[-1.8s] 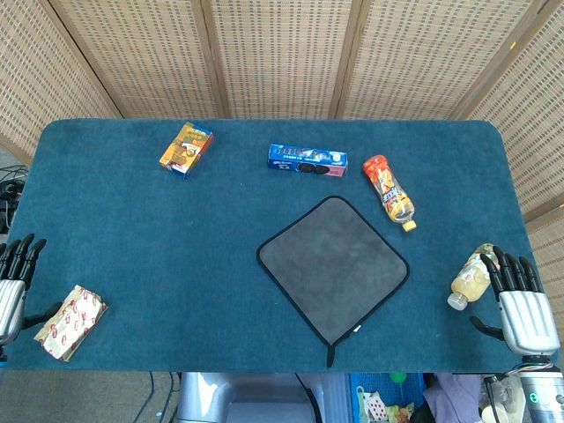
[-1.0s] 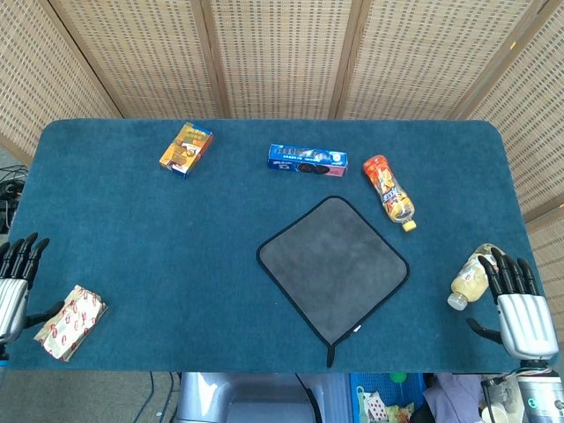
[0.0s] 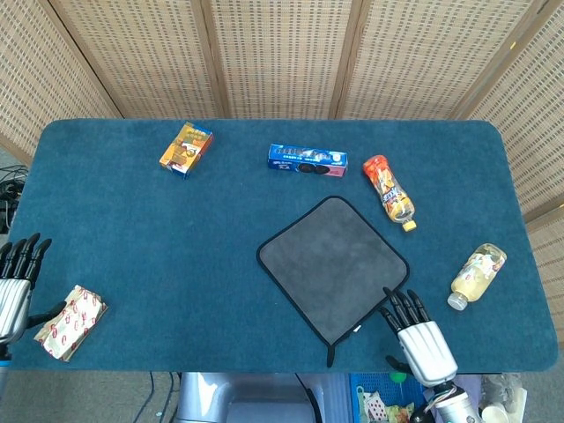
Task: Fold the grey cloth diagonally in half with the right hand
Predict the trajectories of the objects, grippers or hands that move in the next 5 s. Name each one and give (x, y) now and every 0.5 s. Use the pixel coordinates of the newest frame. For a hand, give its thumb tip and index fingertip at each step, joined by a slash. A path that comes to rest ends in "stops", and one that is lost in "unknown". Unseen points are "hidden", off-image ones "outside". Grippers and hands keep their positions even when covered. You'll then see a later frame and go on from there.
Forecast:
right robot hand: (388, 358)/(381, 309) (360, 360)/(353, 323) (347, 358)/(341, 324) (338, 357)/(332, 323) (332, 353)/(327, 322) (331, 351)/(327, 320) (330, 346)/(327, 318) (331, 338)/(330, 318) (332, 331)/(333, 319) (335, 325)/(336, 320) (334, 315)/(335, 309)

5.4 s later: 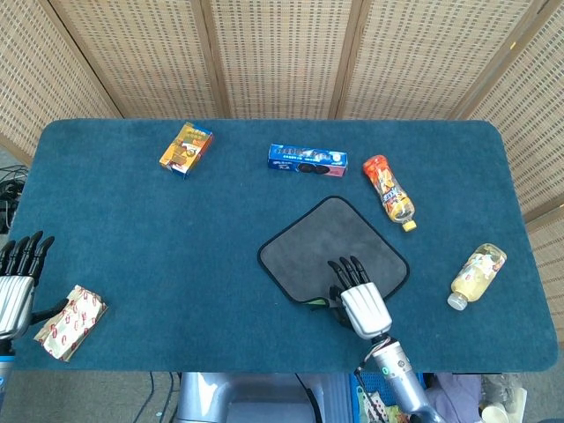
grey cloth with green underside: (334, 259) (334, 256) (334, 252) (334, 249) (334, 246) (334, 244) (334, 243) (334, 241) stops
right robot hand: (333, 306)/(333, 299) (333, 287)/(333, 280) (332, 269)/(331, 262) (330, 250)/(330, 243) (332, 235)/(332, 228) (333, 228)/(333, 222) (333, 222)/(333, 216) (335, 216)/(334, 211) (336, 213)/(335, 207) stops

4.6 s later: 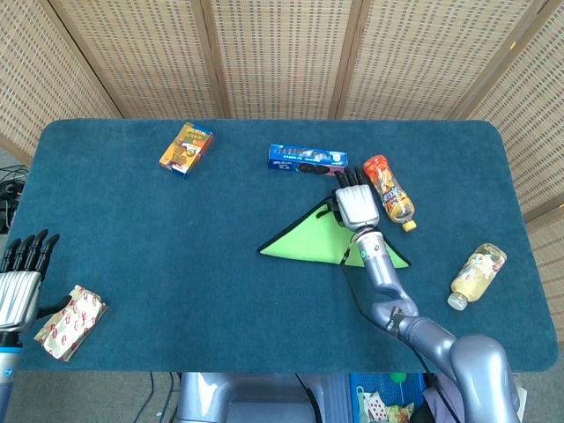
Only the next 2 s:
right robot hand: (336, 211)/(335, 205) (336, 210)/(334, 204) (338, 213)/(333, 198) (340, 216)/(334, 190) (346, 216)/(338, 175)

